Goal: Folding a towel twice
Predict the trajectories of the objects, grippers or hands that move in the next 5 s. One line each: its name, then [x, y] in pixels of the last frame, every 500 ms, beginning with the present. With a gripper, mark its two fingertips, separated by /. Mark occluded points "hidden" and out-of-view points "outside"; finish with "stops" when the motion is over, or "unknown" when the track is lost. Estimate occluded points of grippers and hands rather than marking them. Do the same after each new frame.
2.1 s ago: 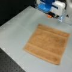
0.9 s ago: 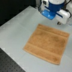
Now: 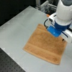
gripper: [54, 33]/[63, 40] [55, 37]/[64, 45] [57, 43]/[64, 52] [57, 48]/[64, 57] [58, 52]/[66, 61] [58, 55]/[66, 64] [57, 57]/[64, 66] [56, 59]/[63, 69] [54, 60]/[61, 70] [55, 61]/[61, 69] [57, 62]/[59, 65]

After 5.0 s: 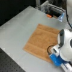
tan towel: [47, 43] [47, 43] [47, 42] [47, 41] [47, 40] [48, 38] [50, 36] [50, 35] [51, 34] [51, 35] [50, 35]
gripper: [57, 62]/[59, 65] [58, 62]/[58, 62] [58, 58]/[58, 58] [58, 50]/[58, 50] [56, 46]/[56, 46] [59, 39]/[59, 39] [65, 35]/[65, 35] [66, 29]/[66, 29] [67, 27]/[67, 28] [67, 30]/[67, 31] [67, 32]/[67, 33]

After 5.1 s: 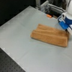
gripper: [67, 32]/[67, 33] [66, 29]/[69, 33] [67, 26]/[71, 32] [65, 31]/[71, 37] [63, 36]/[70, 43] [62, 41]/[70, 49] [63, 43]/[70, 50] [64, 42]/[70, 50] [62, 42]/[69, 50] [62, 42]/[68, 50] [64, 45]/[66, 48]

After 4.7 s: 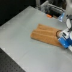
tan towel: [50, 36] [50, 36] [49, 35] [47, 34] [46, 33] [44, 32] [43, 31] [41, 31] [41, 31] stops
gripper: [62, 43]/[68, 50] [64, 46]/[65, 47] [64, 45]/[64, 45] [59, 42]/[59, 42] [48, 35]/[49, 35] [44, 32]/[45, 32] [36, 30]/[36, 30] [33, 30]/[33, 30] [33, 31]/[33, 31] [32, 31]/[33, 31] [32, 32]/[32, 32]

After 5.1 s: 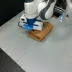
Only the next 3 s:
gripper: [32, 32]/[32, 32] [29, 31]/[35, 33] [27, 28]/[35, 30] [28, 24]/[36, 26] [32, 23]/[39, 25] [37, 25]/[44, 28] [44, 28]/[52, 32]

